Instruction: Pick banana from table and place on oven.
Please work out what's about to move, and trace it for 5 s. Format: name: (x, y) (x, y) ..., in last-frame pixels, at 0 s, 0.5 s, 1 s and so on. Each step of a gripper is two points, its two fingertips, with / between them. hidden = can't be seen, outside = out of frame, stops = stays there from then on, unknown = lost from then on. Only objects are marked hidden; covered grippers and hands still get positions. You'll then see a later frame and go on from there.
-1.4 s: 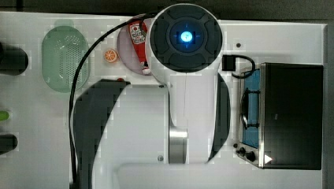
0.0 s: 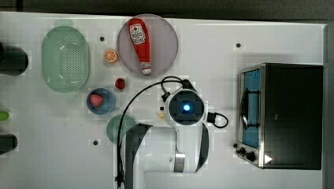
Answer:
peeled yellow toy banana: (174, 115) (174, 115) (174, 115) hidden hidden hidden (206, 91) hidden hidden (290, 126) hidden
gripper: (184, 125)/(170, 104) (183, 127)/(171, 109) (178, 127)/(170, 115) (174, 117)/(170, 111) (173, 114)/(168, 107) (185, 94)/(179, 84) (239, 104)/(233, 92) (297, 126)/(291, 116) (315, 137)/(305, 128) (324, 129)/(300, 110) (291, 114)/(266, 97)

